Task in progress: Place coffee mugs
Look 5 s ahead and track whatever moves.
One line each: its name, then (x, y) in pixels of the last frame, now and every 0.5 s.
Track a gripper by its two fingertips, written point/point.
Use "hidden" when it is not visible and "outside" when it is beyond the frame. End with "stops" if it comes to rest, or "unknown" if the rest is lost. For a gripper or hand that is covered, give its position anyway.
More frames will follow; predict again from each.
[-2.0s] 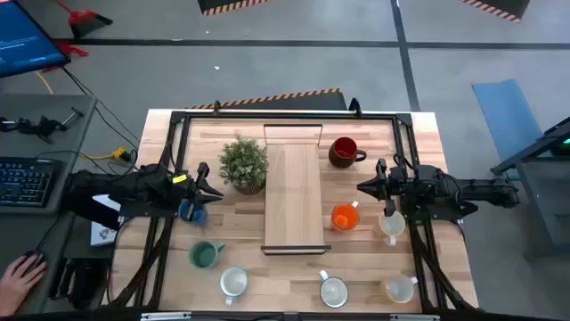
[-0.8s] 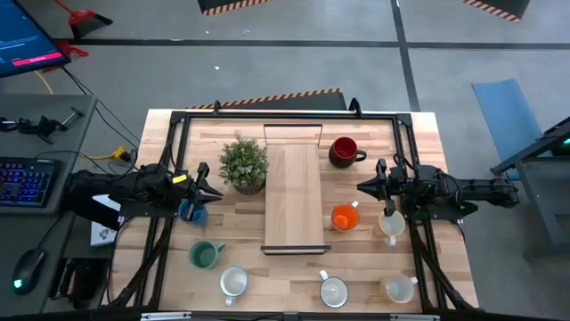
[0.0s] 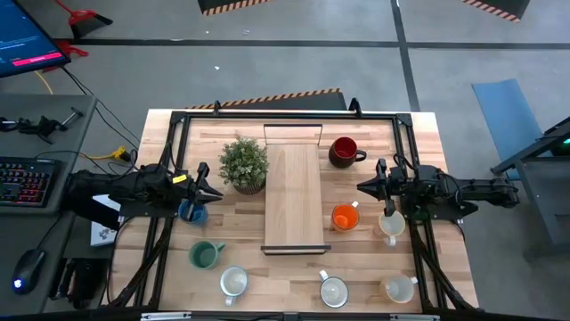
robot's left gripper: (223, 197)/(222, 199) (223, 197)/(222, 199) (223, 196)/(222, 198) (222, 195)/(221, 197) (224, 180)/(224, 182) (224, 179)/(224, 180) (223, 168)/(223, 169) (219, 161)/(219, 162) stops
robot's right gripper: (357, 187)/(356, 186) (357, 187)/(356, 186) (357, 187)/(356, 186) (357, 187)/(356, 186) (357, 187)/(356, 186) (356, 187)/(356, 186) (357, 186)/(357, 185) (367, 170)/(366, 169) (375, 161)/(374, 160) (357, 149)/(357, 148) (361, 129)/(361, 129)

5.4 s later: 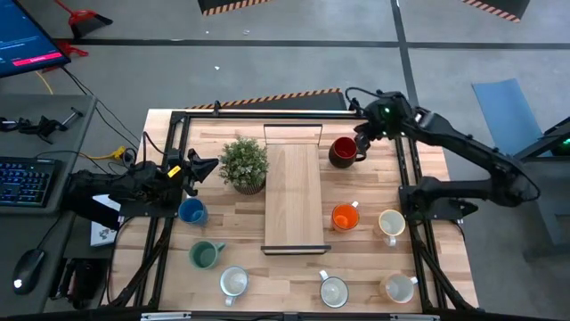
black mug with red interior: (345, 152) (345, 152) (345, 152) (344, 151) (343, 147) (342, 144) (324, 153) (313, 159) stops
robot's right gripper: (353, 130)/(354, 129) (344, 141)/(345, 140) (347, 142)/(352, 138) (347, 148)/(351, 144) (346, 146)/(347, 145) (345, 137)/(345, 137) (330, 135)/(330, 135) (308, 152)/(308, 152) (313, 149)/(313, 149) stops

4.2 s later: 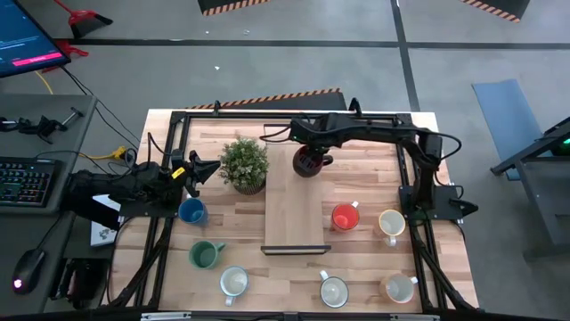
robot's left gripper: (220, 163)/(220, 165) (220, 163)/(220, 165) (220, 164)/(220, 165) (220, 164)/(220, 165) (220, 164)/(220, 165) (220, 164)/(220, 165) (220, 164)/(220, 165) (220, 169)/(220, 171) (210, 185)/(210, 186) (194, 200)/(195, 202) (194, 198)/(194, 199)
robot's right gripper: (314, 150)/(314, 150) (315, 149)/(315, 149) (314, 150)/(315, 149) (314, 148)/(317, 145) (317, 148)/(320, 144) (342, 162)/(345, 158) (348, 182)/(349, 179) (346, 185)/(347, 182) (349, 182)/(349, 179) stops

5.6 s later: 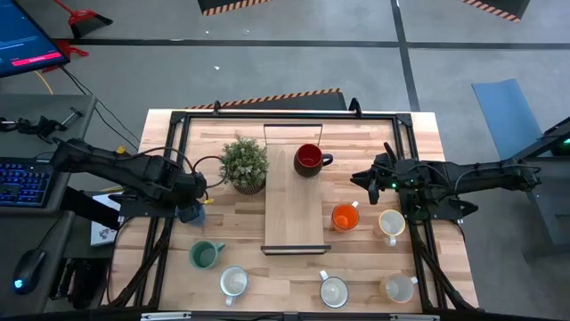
blue mug: (191, 211) (191, 211) (191, 211) (191, 211) (191, 211) (191, 211) (191, 212) (192, 213) (193, 213) (209, 212) (235, 211)
robot's left gripper: (193, 202)/(194, 204) (195, 205)/(195, 207) (194, 204)/(195, 206) (196, 200)/(196, 203) (197, 195)/(196, 204) (195, 196)/(194, 206) (196, 199)/(196, 208) (195, 204)/(195, 207) (196, 201)/(196, 201) (199, 198)/(199, 198) (231, 195)/(231, 195)

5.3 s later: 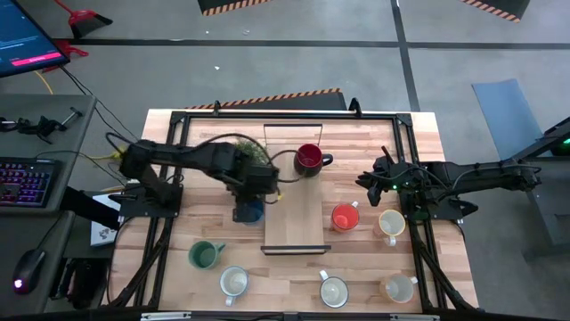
blue mug: (250, 210) (276, 210) (277, 206) (278, 202) (279, 199) stops
robot's left gripper: (254, 196)/(254, 196) (279, 196)/(279, 196) (287, 185)/(287, 185) (280, 189)/(280, 189) (280, 189)/(280, 189) (281, 186)/(280, 190) (282, 182)/(282, 188) (278, 191)/(278, 198) (231, 212)/(231, 220) (213, 223)/(214, 230) (210, 222)/(212, 229)

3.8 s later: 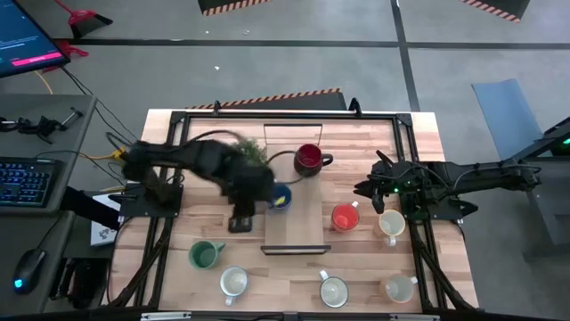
orange mug: (345, 217) (345, 217) (345, 217) (345, 217) (345, 217) (345, 217) (345, 217) (345, 217) (345, 216) (345, 213) (336, 200)
robot's left gripper: (254, 208)/(254, 215) (217, 221)/(219, 228) (210, 223)/(211, 229) (212, 219)/(214, 225) stops
robot's right gripper: (353, 191)/(354, 187) (348, 187)/(348, 183) (357, 184)/(357, 180) (358, 183)/(358, 178) (357, 199)/(358, 192) (349, 204)/(352, 191) (347, 207)/(349, 196) (342, 211)/(343, 199) (342, 211)/(344, 202) (351, 203)/(351, 202) (341, 188)/(341, 188)

